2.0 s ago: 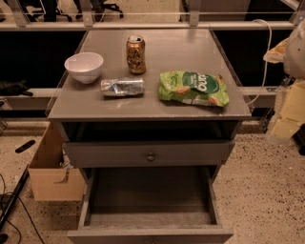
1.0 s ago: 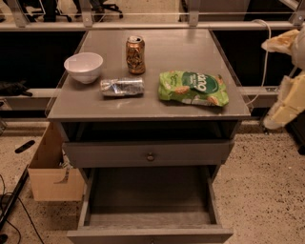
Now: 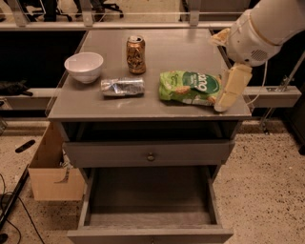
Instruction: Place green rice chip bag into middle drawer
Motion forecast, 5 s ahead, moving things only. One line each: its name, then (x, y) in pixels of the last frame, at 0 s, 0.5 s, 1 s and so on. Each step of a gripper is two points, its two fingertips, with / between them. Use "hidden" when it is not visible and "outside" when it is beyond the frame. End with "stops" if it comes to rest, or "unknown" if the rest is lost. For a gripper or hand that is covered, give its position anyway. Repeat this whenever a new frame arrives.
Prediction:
green rice chip bag: (193, 89) (193, 89) (193, 89) (193, 89) (193, 89) (193, 89) (193, 89) (193, 88) (191, 86) (190, 85) (188, 83)
robot gripper: (219, 109)/(210, 41) (213, 105)/(205, 38) (213, 106)/(205, 38) (215, 105)/(207, 41) (217, 105)/(209, 45) (216, 105)/(208, 50) (212, 108)/(204, 58) (209, 104)/(203, 66) (207, 99)/(203, 70) (206, 93)/(203, 74) (205, 87)/(203, 77)

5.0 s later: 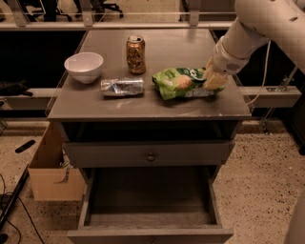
green rice chip bag: (188, 83) (190, 86) (201, 76) (219, 74) (229, 97) (225, 105) (222, 124) (217, 162) (210, 187) (203, 204) (195, 221)
robot gripper: (205, 87)/(203, 77) (208, 82)/(206, 74) (220, 63)/(219, 57) (241, 59)/(240, 52) (252, 80)/(252, 73) (249, 89)/(249, 83) (250, 112)/(250, 105) (244, 154)/(244, 148) (236, 181)/(236, 175) (225, 200)/(226, 194) (214, 219)/(215, 213)

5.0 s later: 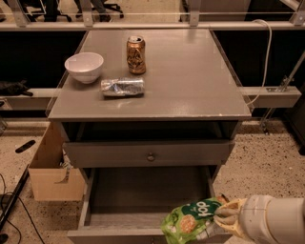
green rice chip bag: (195, 221) (188, 210) (180, 200) (167, 202) (161, 200) (160, 199) (163, 199) (157, 200) (152, 201) (153, 203) (156, 208)
robot gripper: (214, 219)/(215, 213) (205, 208)/(206, 202) (195, 196)/(196, 191) (181, 197)/(183, 192) (172, 195)/(174, 190) (170, 193)/(172, 188) (174, 193)/(176, 189) (167, 193)/(169, 189) (162, 193)/(164, 190) (160, 199)/(168, 186) (156, 214)/(179, 174)

